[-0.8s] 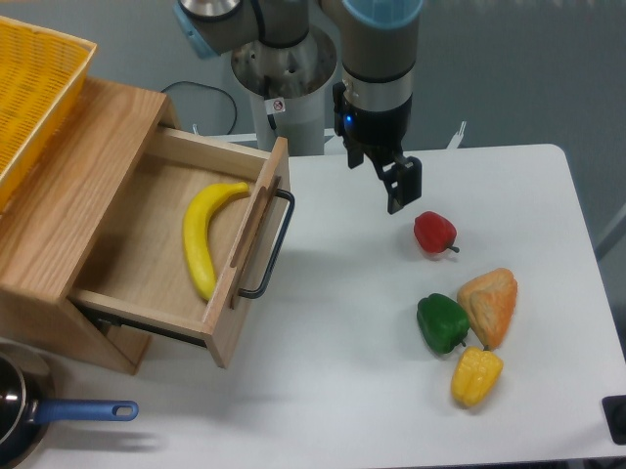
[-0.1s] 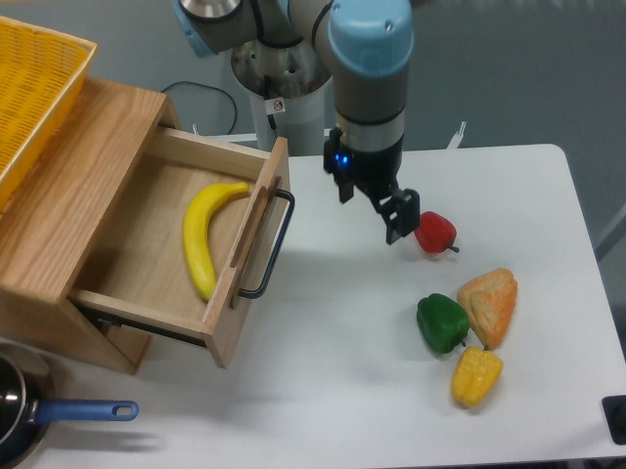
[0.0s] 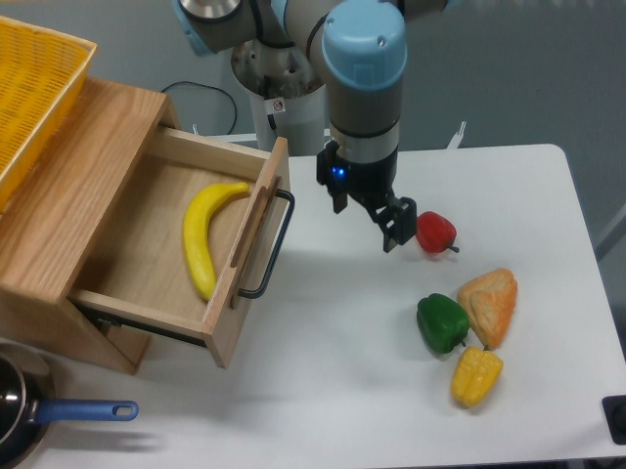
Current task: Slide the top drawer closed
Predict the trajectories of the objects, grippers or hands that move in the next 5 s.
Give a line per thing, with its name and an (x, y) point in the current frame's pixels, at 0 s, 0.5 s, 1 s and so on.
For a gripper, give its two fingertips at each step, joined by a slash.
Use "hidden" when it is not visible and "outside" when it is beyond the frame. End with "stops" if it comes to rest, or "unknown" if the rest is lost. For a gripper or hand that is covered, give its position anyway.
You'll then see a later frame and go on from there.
wooden drawer with black handle: (183, 237) (183, 237) (183, 237) (175, 235) (167, 233) (158, 231) (132, 223) (107, 216) (85, 210) (71, 206) (68, 205)
yellow banana: (203, 234) (203, 234) (203, 234) (197, 232) (189, 230) (181, 228) (156, 221) (133, 215) (113, 209) hidden hidden
gripper: (389, 249)/(341, 215) (382, 262)/(329, 232) (360, 272)/(302, 249) (352, 273)/(295, 250) (337, 276)/(281, 252) (316, 278)/(261, 253) (287, 277)/(235, 250) (254, 279)/(205, 250) (239, 278)/(192, 248) (223, 275)/(176, 244) (221, 274)/(175, 244)

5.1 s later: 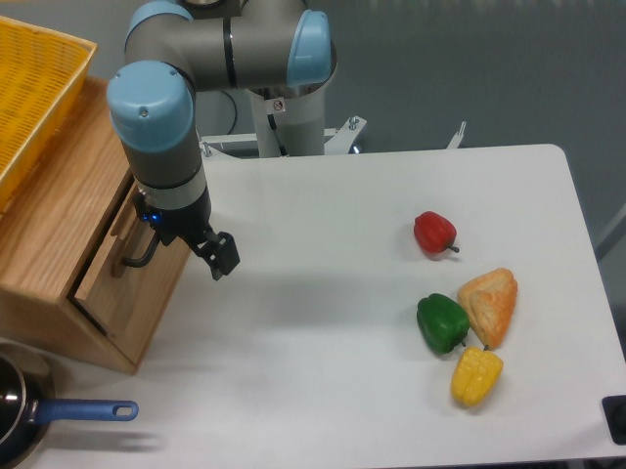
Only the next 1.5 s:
gripper: (220, 274)/(173, 243) (209, 268)/(162, 236) (216, 268)/(167, 237) (282, 278)/(240, 239)

